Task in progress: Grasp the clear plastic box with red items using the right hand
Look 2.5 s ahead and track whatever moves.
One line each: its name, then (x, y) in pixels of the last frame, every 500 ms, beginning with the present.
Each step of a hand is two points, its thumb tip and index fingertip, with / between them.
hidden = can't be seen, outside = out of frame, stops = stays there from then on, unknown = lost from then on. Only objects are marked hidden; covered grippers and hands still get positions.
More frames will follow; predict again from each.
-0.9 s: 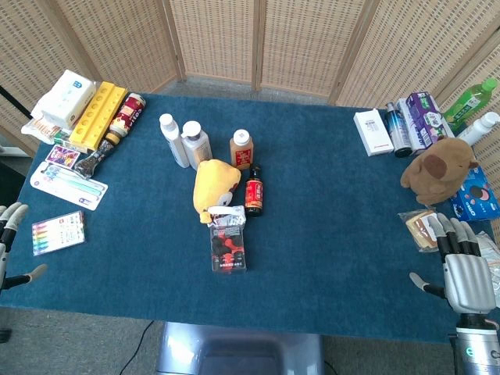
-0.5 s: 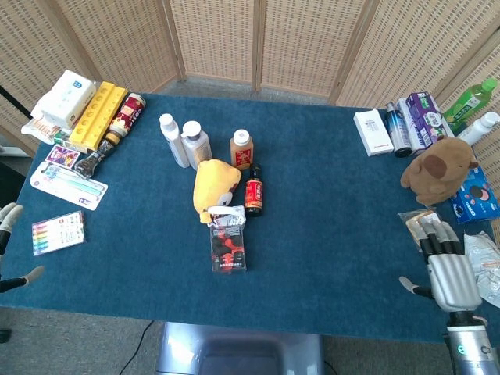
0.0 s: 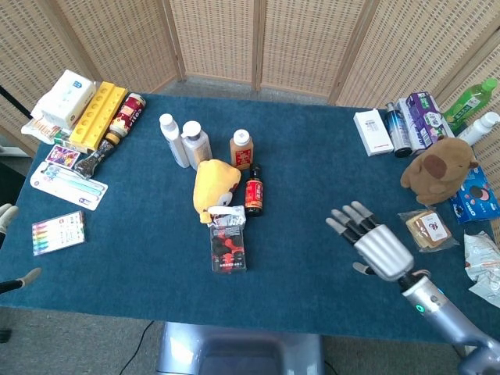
clear plastic box with red items: (228, 249) (228, 249) (228, 249) (228, 249) (227, 250) (239, 249)
right robot hand: (354, 265)/(327, 220) (294, 264)/(267, 244) (255, 263)/(223, 254) (241, 262)/(200, 256) (240, 264)/(205, 268) (252, 264)/(220, 269)

